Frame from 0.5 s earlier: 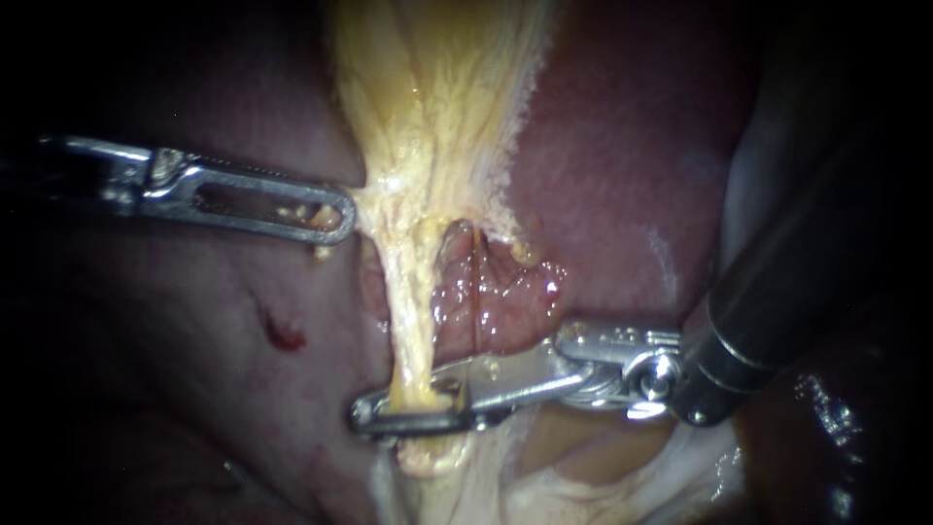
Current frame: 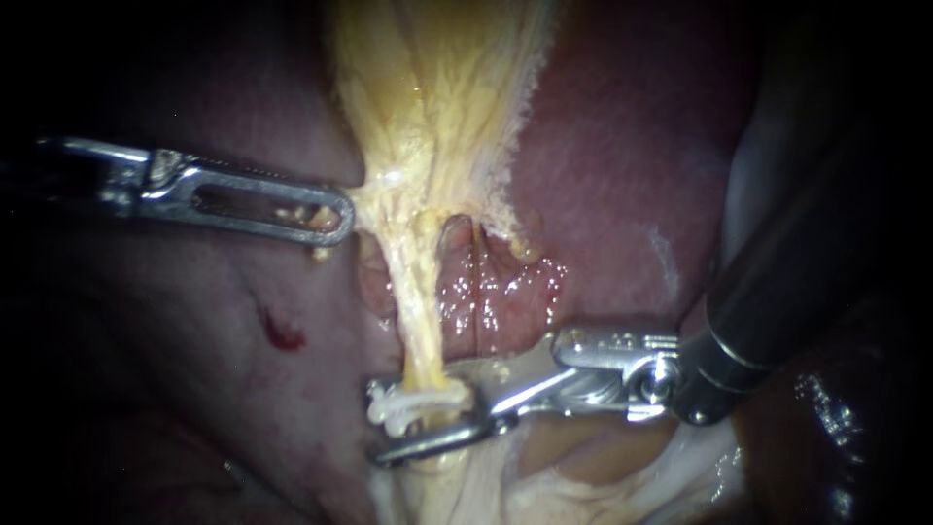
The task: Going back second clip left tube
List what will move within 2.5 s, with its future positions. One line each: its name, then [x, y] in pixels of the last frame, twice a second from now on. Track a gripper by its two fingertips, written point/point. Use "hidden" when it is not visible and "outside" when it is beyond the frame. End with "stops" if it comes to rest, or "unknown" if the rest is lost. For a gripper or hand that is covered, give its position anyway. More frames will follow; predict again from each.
white surgical clip: [418, 397] [408, 362] [410, 363] [416, 364] [423, 364] [430, 365]
white surgical clip: [417, 414] [413, 382] [414, 384] [420, 385] [426, 385] [432, 386]
pale yellow tube (cystic duct): [420, 328] [420, 316] [418, 316] [428, 317] [438, 317] [448, 318]
left gripper: [353, 214]/[350, 220] [353, 214]/[350, 220] [350, 214]/[347, 220] [378, 222]/[374, 228] [405, 230]/[401, 236] [433, 238]/[429, 244]
right gripper: [370, 388]/[375, 456] [367, 334]/[373, 417] [440, 318]/[429, 401] [483, 298]/[477, 385] [526, 277]/[526, 368] [569, 257]/[574, 351]

